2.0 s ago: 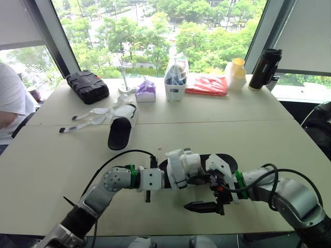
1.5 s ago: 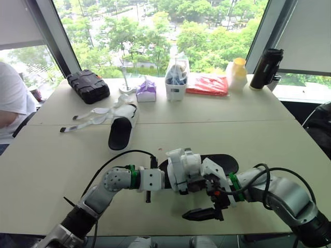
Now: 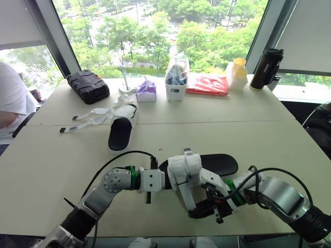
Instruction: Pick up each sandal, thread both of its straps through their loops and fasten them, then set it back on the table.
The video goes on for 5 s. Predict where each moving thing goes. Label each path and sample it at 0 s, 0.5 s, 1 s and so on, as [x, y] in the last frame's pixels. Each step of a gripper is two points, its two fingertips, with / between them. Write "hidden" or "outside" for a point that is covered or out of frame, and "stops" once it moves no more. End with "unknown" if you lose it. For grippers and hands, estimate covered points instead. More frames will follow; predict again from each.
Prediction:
right gripper: [189, 212]/[189, 215] [196, 228]/[197, 232] [190, 194]/[191, 198] [173, 158]/[173, 164] [174, 143]/[172, 158] [176, 147]/[175, 157] [171, 148]/[172, 150] [168, 146]/[169, 149] [167, 146]/[167, 149] [168, 150]/[168, 152] [177, 139]/[177, 146]

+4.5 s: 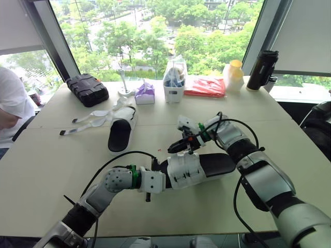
white and black sandal: [195, 171] [194, 171] [193, 171] [191, 171] [188, 169] [186, 168] [189, 161] [200, 144] [211, 128] [217, 122] [219, 123]
white and black sandal: [122, 130] [120, 130] [117, 130] [115, 129] [113, 127] [110, 127] [109, 127] [108, 127] [106, 127] [105, 128] [108, 127]
left gripper: [182, 178]/[182, 180] [180, 179]/[180, 182] [179, 181]/[179, 183] [163, 178]/[163, 180] [139, 170]/[139, 172] [136, 165]/[135, 166] [134, 164]/[134, 166] [135, 163]/[134, 165] [135, 162]/[135, 164] [132, 158]/[132, 160] [113, 131]/[118, 137]
right gripper: [168, 150]/[168, 152] [177, 139]/[177, 146] [187, 128]/[187, 141] [194, 127]/[193, 144] [189, 140]/[192, 156] [176, 152]/[182, 161] [175, 152]/[179, 156] [190, 133]/[192, 137] [204, 114]/[205, 118] [210, 109]/[209, 118] [198, 120]/[192, 136]

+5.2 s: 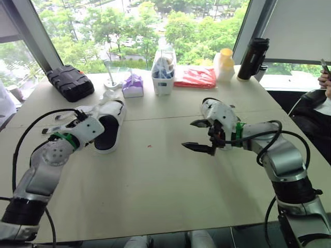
white and black sandal: [110, 126] [111, 125] [111, 124] [122, 126] [140, 141] [145, 160] [146, 163] [148, 166] stops
left gripper: [101, 116]/[111, 125] [107, 112]/[113, 119] [113, 107]/[115, 113] [128, 107]/[127, 113] [149, 126]/[148, 131] [152, 146]/[150, 153] [141, 142]/[139, 155] [130, 139]/[127, 157] [123, 138]/[126, 154] [118, 137]/[127, 150] [124, 138]/[135, 143]
right gripper: [190, 123]/[182, 144] [188, 122]/[179, 142] [186, 120]/[177, 140] [188, 119]/[178, 139] [195, 118]/[185, 137] [198, 117]/[188, 136] [196, 118]/[187, 137] [195, 118]/[185, 138] [191, 131]/[186, 144] [187, 147]/[186, 151] [173, 162]/[173, 164]

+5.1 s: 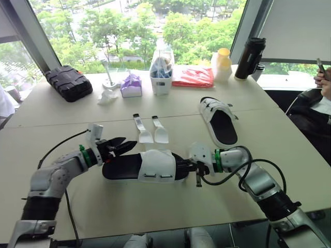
left gripper: [126, 138]/[137, 142] [151, 127]/[148, 130] [146, 123]/[145, 125] [146, 116]/[145, 118] [150, 146]/[150, 147] [147, 186]/[143, 193] [142, 186]/[133, 212] [128, 187]/[133, 214] [138, 194]/[144, 205] [148, 209]/[149, 211] [141, 170]/[141, 172]
right gripper: [170, 164]/[170, 166] [165, 166]/[165, 168] stops

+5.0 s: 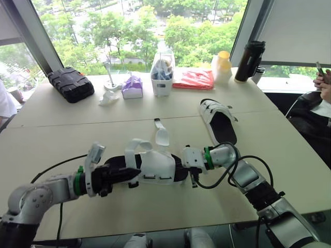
left gripper: [141, 170]/[141, 172] [153, 164]/[153, 166] [157, 164]/[157, 165] [158, 164]/[158, 166] [158, 165]/[158, 167] [158, 168]/[158, 170] [157, 172]/[157, 174] [157, 177]/[156, 179] [154, 176]/[153, 178] [146, 167]/[151, 182] [145, 148]/[148, 165]

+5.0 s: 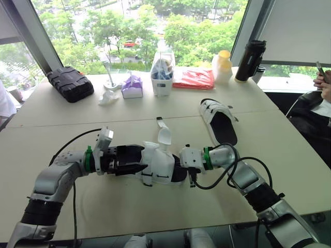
left gripper: [145, 148]/[148, 165] [142, 159]/[145, 178] [141, 180]/[144, 204] [147, 184]/[151, 199] [151, 197]/[153, 203] [152, 221]/[151, 223] [151, 207]/[150, 209] [149, 169]/[149, 172] [153, 148]/[153, 153] [150, 135]/[149, 138] [148, 128]/[146, 130]

